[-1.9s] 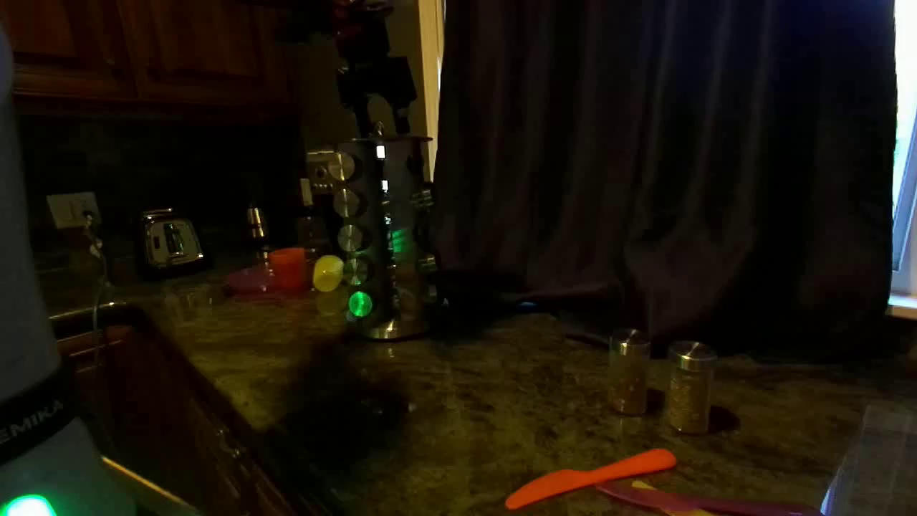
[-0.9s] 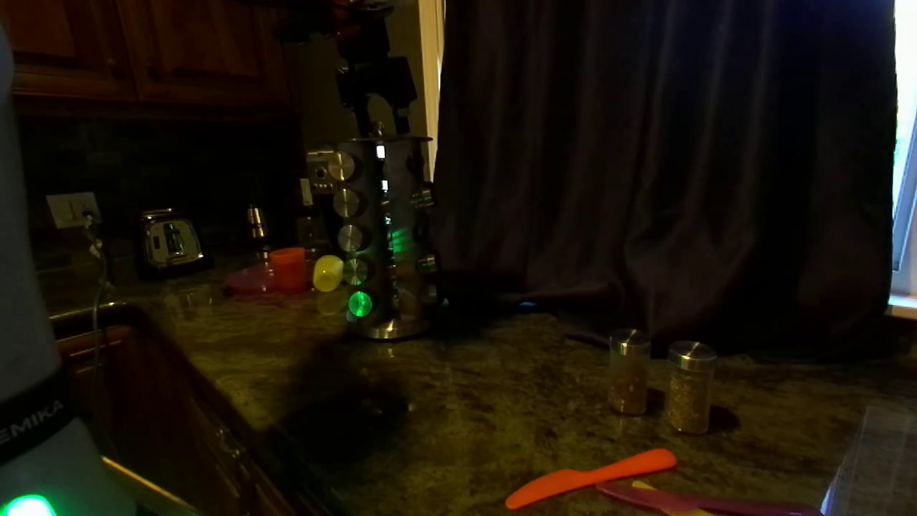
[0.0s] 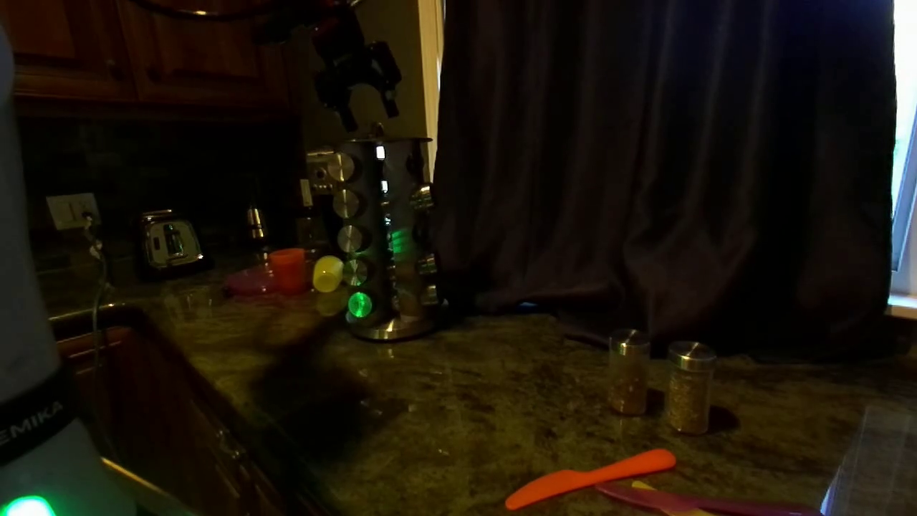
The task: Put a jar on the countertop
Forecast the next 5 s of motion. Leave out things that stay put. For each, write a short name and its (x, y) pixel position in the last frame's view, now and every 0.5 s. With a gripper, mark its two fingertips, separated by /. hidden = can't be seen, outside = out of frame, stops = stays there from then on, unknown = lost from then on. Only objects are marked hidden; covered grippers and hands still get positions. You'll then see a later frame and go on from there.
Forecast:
gripper: (395, 116)/(357, 130) (369, 69)/(332, 101) (337, 76)/(299, 113) (307, 105)/(265, 135) (306, 107)/(264, 137) (285, 118)/(245, 142) (299, 136)/(271, 152) (318, 158)/(294, 168) (328, 178)/(304, 185) (338, 184)/(315, 189) (347, 188)/(325, 191)

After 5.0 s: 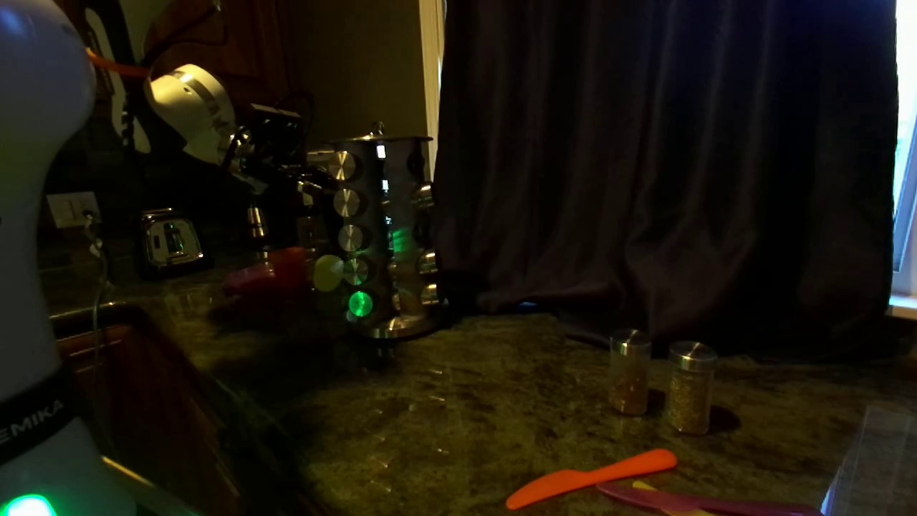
glass spice jar with metal lid: (342, 198) (342, 198) (342, 198) (340, 197) (333, 196) (327, 195) (322, 195) (316, 195) (298, 200) (271, 211) (255, 218)
gripper: (347, 188)/(325, 191) (353, 191)/(334, 193) (357, 194)/(343, 195) (355, 196)/(344, 197) (347, 195)/(336, 196) (338, 194)/(326, 195) (332, 193)/(319, 195) (319, 189)/(307, 191) (296, 193)/(279, 195) (273, 200)/(253, 202) (262, 205)/(242, 207)

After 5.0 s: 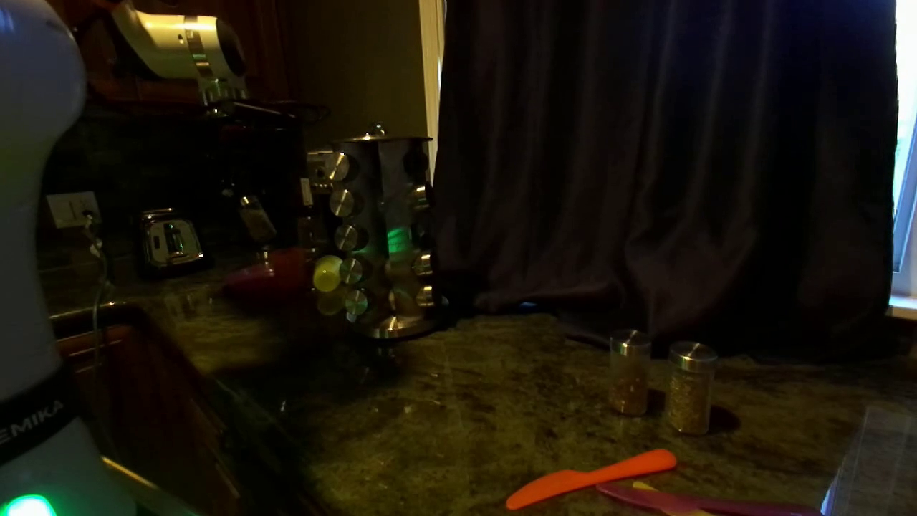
glass spice jar with metal lid: (255, 218) (240, 227) (235, 240) (228, 258) (227, 272) (249, 273) (264, 274) stops
gripper: (262, 205)/(242, 207) (247, 216)/(227, 216) (244, 223)/(225, 224) (236, 243)/(219, 242) (231, 253)/(217, 254) (243, 257)/(232, 261) (252, 263)/(242, 268) (252, 268)/(242, 273) (253, 257)/(236, 266) (248, 222)/(221, 229) (253, 186)/(214, 194)

